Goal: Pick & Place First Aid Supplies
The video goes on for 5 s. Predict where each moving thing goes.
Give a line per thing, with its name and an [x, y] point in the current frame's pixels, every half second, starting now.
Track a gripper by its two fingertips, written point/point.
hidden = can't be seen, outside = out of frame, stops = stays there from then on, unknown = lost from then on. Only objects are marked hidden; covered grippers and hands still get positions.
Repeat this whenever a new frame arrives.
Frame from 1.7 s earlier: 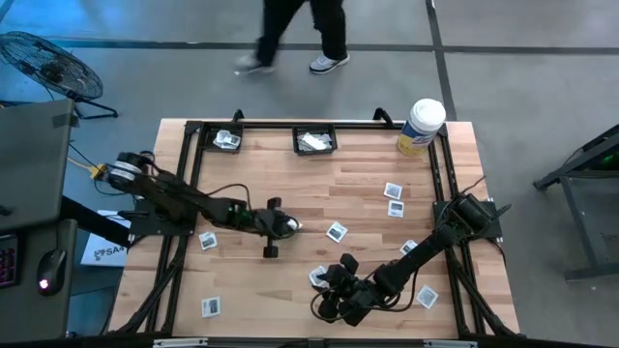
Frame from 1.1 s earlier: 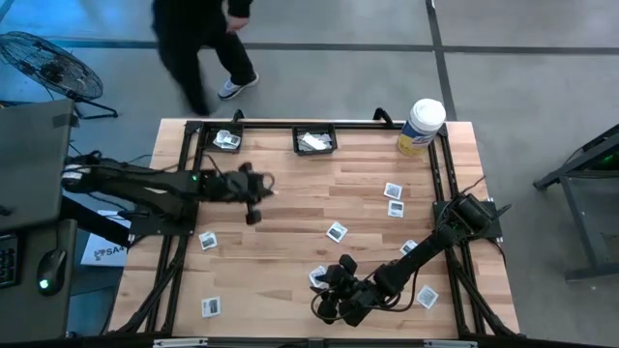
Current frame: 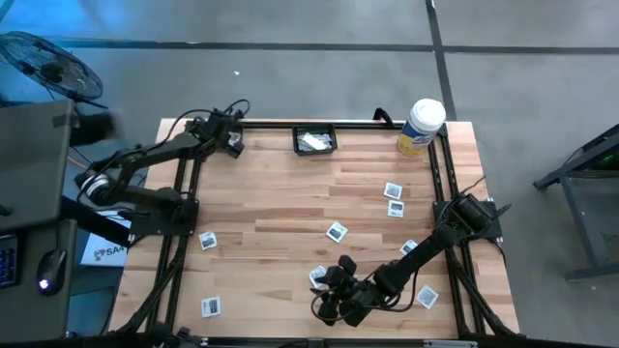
small white packet: [322, 281] hidden hidden hidden [310, 142] stops
robot's left gripper: [224, 132]/[224, 132] [223, 135]/[223, 136] [225, 134]/[231, 137] [223, 134]/[231, 136] [223, 129]/[231, 130] [244, 142]/[250, 146] [269, 177]/[274, 182] [271, 194]/[276, 200] [271, 190]/[275, 197] [274, 188]/[278, 195] [284, 200]/[286, 209]
robot's right gripper: [311, 289]/[315, 281] [311, 290]/[315, 282] [305, 235]/[307, 225] [309, 160]/[311, 152] [307, 156]/[310, 148] [303, 220]/[305, 211] [321, 243]/[325, 235] [336, 245]/[340, 238] [334, 239]/[338, 232] [339, 236]/[343, 229] [338, 234]/[338, 234]

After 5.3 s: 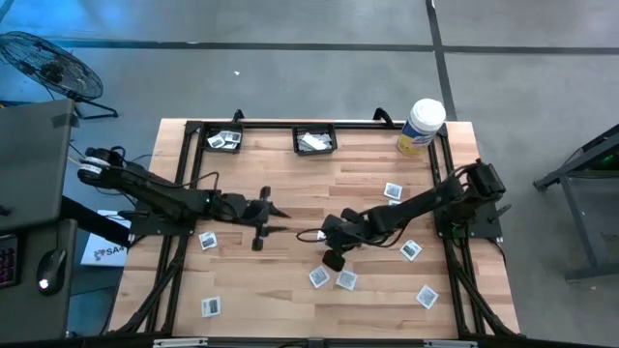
small white packet: [323, 235] hidden hidden hidden [309, 241] hidden hidden hidden hidden hidden [236, 137]
robot's left gripper: [291, 218]/[290, 227] [307, 229]/[301, 247] [328, 243]/[319, 260] [323, 246]/[323, 247] [297, 225]/[297, 225] [247, 163]/[247, 163] [225, 146]/[225, 146] [222, 138]/[222, 138] [216, 136]/[218, 137] [233, 133]/[240, 137] [255, 168]/[260, 175]
robot's right gripper: [327, 243]/[327, 243] [327, 258]/[327, 258] [324, 256]/[324, 256] [322, 249]/[322, 248] [329, 251]/[331, 240] [336, 259]/[340, 247] [337, 257]/[340, 244] [337, 257]/[340, 244] [337, 259]/[341, 246] [334, 261]/[337, 248] [322, 274]/[324, 262]

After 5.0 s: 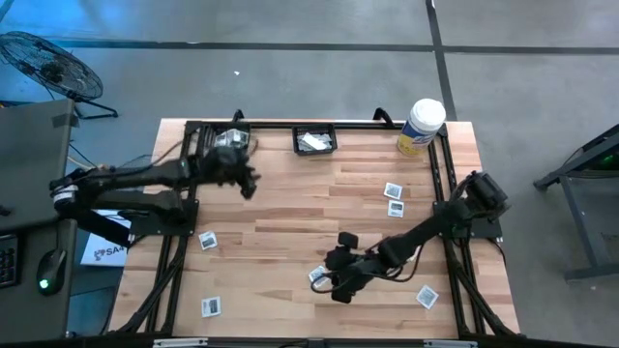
robot's left gripper: [255, 168]/[260, 175] [268, 192]/[271, 200] [268, 191]/[271, 199] [268, 190]/[271, 198] [271, 191]/[274, 199] [291, 212]/[290, 221] [325, 217]/[326, 228] [326, 218]/[327, 225] [324, 222]/[324, 222] [284, 181]/[284, 181] [227, 131]/[227, 131]
robot's right gripper: [322, 274]/[324, 262] [340, 274]/[341, 265] [344, 275]/[344, 267] [345, 270]/[345, 265] [344, 261]/[344, 261] [335, 241]/[335, 241] [331, 222]/[331, 222] [326, 218]/[326, 218] [323, 223]/[323, 222] [326, 248]/[330, 238] [326, 257]/[329, 248]

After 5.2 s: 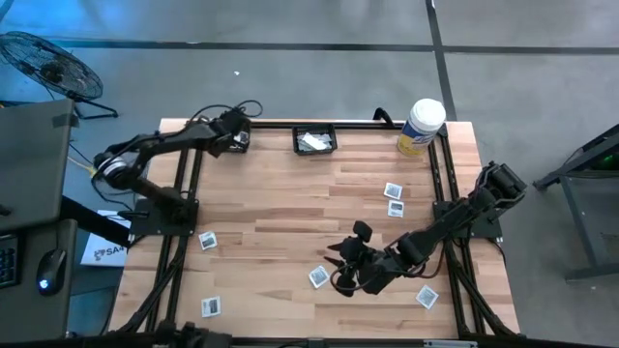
small white packet: [319, 276] [319, 276] [319, 276] [319, 276] hidden hidden [321, 276] [327, 273] [331, 271] hidden hidden
robot's left gripper: [223, 130]/[223, 130] [225, 129]/[227, 130] [218, 127]/[227, 132] [240, 140]/[248, 147] [262, 193]/[263, 205] [261, 199]/[262, 213] stops
robot's right gripper: [324, 257]/[327, 249] [324, 260]/[327, 251] [324, 258]/[327, 249] [310, 270]/[313, 260] [299, 292]/[300, 282] [310, 285]/[311, 276] [328, 287]/[330, 278] [317, 291]/[319, 282] [343, 281]/[345, 272] [336, 276]/[341, 268] [333, 276]/[337, 272]

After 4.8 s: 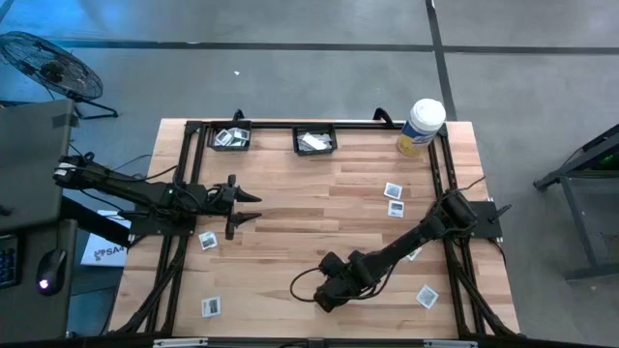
robot's left gripper: [261, 201]/[262, 214] [261, 201]/[261, 214] [261, 204]/[261, 217] [261, 204]/[261, 217] [261, 204]/[261, 217] [261, 204]/[261, 217] [264, 213]/[261, 226] [278, 235]/[272, 250] [295, 249]/[288, 263] [298, 253]/[294, 261] [293, 246]/[292, 246]
robot's right gripper: [331, 281]/[335, 276] [331, 277]/[334, 273] [334, 274]/[338, 271] [350, 271]/[353, 267] [348, 270]/[351, 266] [352, 268]/[355, 264] [351, 267]/[351, 267] [332, 274]/[332, 274] [308, 263]/[308, 263] [301, 259]/[301, 259] [299, 260]/[300, 256]

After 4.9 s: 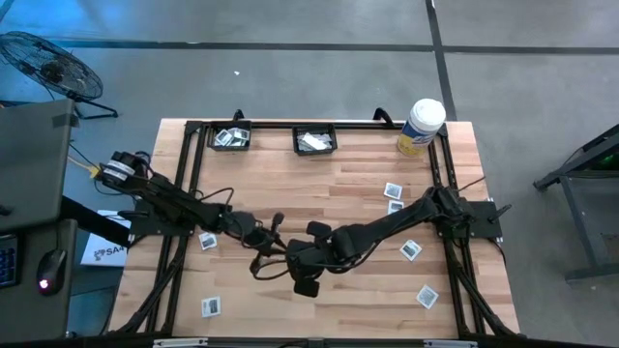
robot's left gripper: [295, 254]/[295, 255] [256, 167]/[256, 167] [232, 128]/[232, 128] [233, 133]/[234, 134] [232, 135]/[239, 141] [234, 127]/[243, 133] [233, 141]/[243, 143] [234, 130]/[243, 132] [242, 132]/[250, 137] [272, 178]/[274, 189] [275, 188]/[276, 200]
robot's right gripper: [300, 261]/[300, 259] [307, 267]/[310, 257] [311, 275]/[313, 267] [311, 273]/[314, 264] [313, 271]/[316, 262] [327, 271]/[330, 263] [327, 272]/[330, 263] [342, 262]/[346, 254] [383, 250]/[388, 243] [419, 291]/[423, 287] [425, 296]/[429, 292]

